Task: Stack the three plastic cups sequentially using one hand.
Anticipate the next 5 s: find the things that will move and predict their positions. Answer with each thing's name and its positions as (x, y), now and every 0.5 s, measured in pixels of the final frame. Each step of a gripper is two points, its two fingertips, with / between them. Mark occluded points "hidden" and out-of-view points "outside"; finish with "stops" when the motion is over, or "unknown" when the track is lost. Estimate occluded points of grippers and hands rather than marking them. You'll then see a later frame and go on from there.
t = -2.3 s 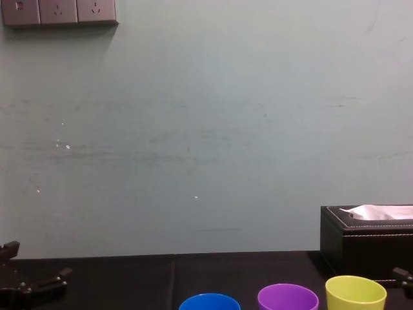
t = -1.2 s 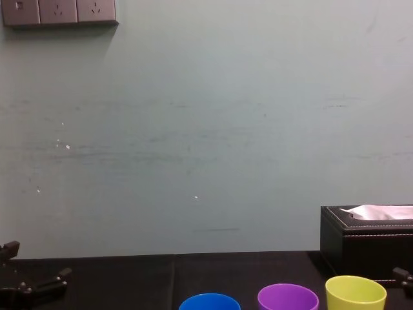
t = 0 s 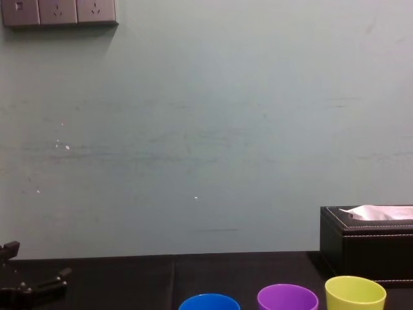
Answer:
yellow plastic cup: (356, 304) (356, 304) (356, 304) (356, 304) (355, 304) (354, 304) (355, 304) (354, 304) (355, 303) (350, 303) (347, 302)
right gripper: outside outside outside (345, 309)/(393, 306) (332, 309)/(379, 304) (326, 309)/(374, 307) (326, 309)/(373, 309) (323, 309)/(370, 308) outside outside outside

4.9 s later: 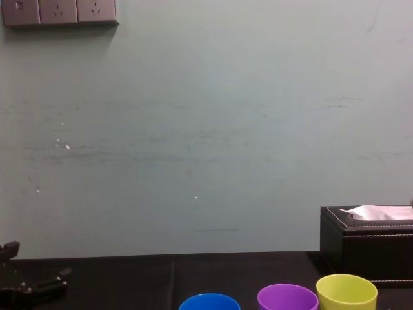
yellow plastic cup: (347, 302) (348, 302) (317, 280) (278, 252) (239, 224) (226, 233) (219, 251) (214, 261) (210, 267) (209, 272) (209, 277)
right gripper: outside outside outside outside (204, 225)/(244, 212) (199, 240)/(239, 226) (192, 258)/(232, 243) (187, 269)/(227, 254) (184, 276)/(223, 260) (183, 283)/(222, 266) (182, 289)/(222, 271)

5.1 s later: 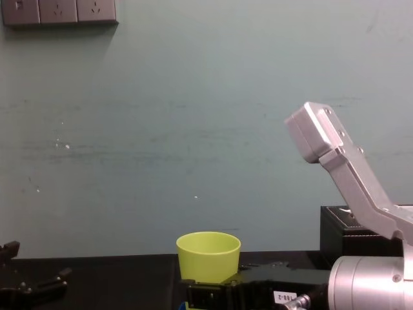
yellow plastic cup: (208, 278) (209, 288) (209, 298) (209, 307) stops
right gripper: (181, 290)/(221, 272) (198, 273)/(243, 256) (215, 256)/(265, 239) (229, 243)/(282, 226) outside outside outside outside outside outside outside

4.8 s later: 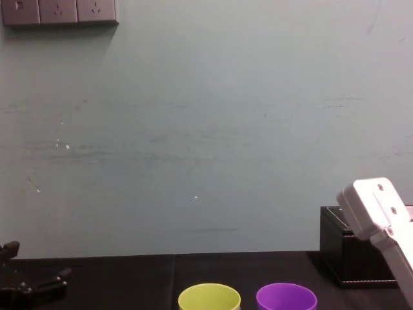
purple plastic cup: (286, 306) (286, 306) (286, 306) (286, 306) (286, 306) (287, 306) (288, 306) (292, 290) (282, 235) (247, 218) (224, 237)
right gripper: outside outside outside outside outside outside outside (265, 293)/(307, 278) (251, 246)/(293, 233) (214, 228)/(257, 213) (191, 248)/(232, 231)

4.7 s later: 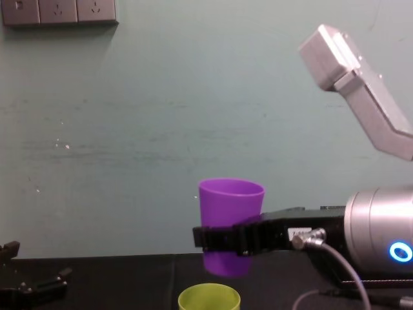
purple plastic cup: (229, 227) (220, 244) (213, 258) (211, 264) (211, 268) (210, 276) (209, 302) stops
right gripper: (196, 236)/(238, 221) (188, 255)/(228, 237) (182, 270)/(221, 250) (180, 277)/(220, 257) (179, 281)/(219, 261) (177, 284)/(220, 263) (170, 286)/(227, 262) (181, 263)/(233, 242) (243, 273)/(302, 255) (282, 288)/(344, 272) (284, 302)/(346, 286)

